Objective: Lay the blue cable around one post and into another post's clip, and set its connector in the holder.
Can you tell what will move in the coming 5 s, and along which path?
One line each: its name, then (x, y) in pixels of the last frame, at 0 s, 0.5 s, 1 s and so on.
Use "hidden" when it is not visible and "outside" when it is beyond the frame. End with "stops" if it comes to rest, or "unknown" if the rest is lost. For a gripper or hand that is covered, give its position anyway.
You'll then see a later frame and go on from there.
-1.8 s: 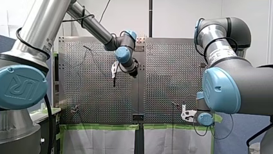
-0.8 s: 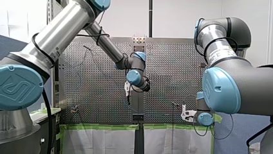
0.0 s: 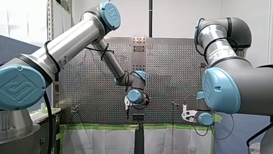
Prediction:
robot's left gripper: (147, 100) (146, 110) (145, 119) (141, 131) (140, 132) (142, 124) (142, 120) (142, 119) (145, 115) (144, 114) (143, 113)

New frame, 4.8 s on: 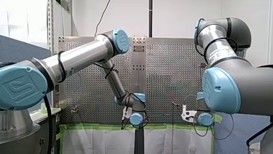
blue cable: (119, 86) (119, 86) (119, 86) (119, 86) (119, 86) (119, 86) (120, 86) (121, 87) (123, 88) stops
robot's left gripper: (143, 113) (144, 113) (144, 113) (144, 114) (145, 114) (145, 114) (147, 114) (154, 113) (159, 115) (160, 113) (162, 111)
robot's right gripper: (195, 114) (195, 114) (195, 114) (195, 115) (195, 115) (196, 115) (196, 115) (199, 114) (204, 114) (211, 113) (212, 112)

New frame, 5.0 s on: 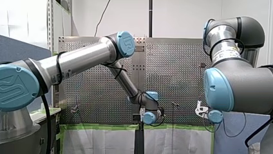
robot's left gripper: (162, 111) (165, 111) (164, 112) (163, 110) (161, 109) (159, 109) (156, 109) (156, 109) (157, 108) stops
robot's right gripper: (212, 112) (214, 111) (210, 110) (210, 110) (207, 109) stops

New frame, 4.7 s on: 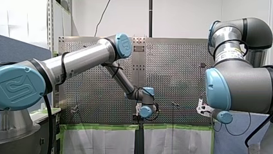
robot's left gripper: (157, 107) (156, 107) (157, 110) (159, 110) (161, 108) (163, 100) (162, 111) (163, 112) (163, 112) (162, 112) (161, 106)

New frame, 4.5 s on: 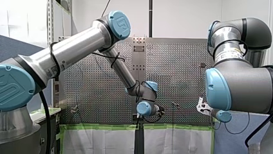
robot's left gripper: (162, 112) (161, 106) (155, 97) (151, 87) (147, 79) (137, 74) (128, 68) (122, 79) (118, 91) (113, 99) (113, 100)
robot's right gripper: (206, 107) (205, 107) (203, 107) (203, 106) (204, 106) (203, 106) (203, 107) (202, 107) (206, 107) (207, 98) (197, 89)

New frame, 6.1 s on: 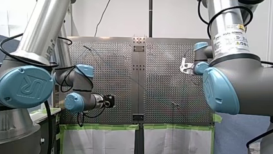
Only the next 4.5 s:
blue cable: (135, 83) (136, 83) (138, 86) (138, 87) stops
robot's right gripper: (193, 70) (196, 61) (200, 49) (204, 57) (206, 63) (206, 64) (203, 65) (204, 63) (205, 66) (205, 65)

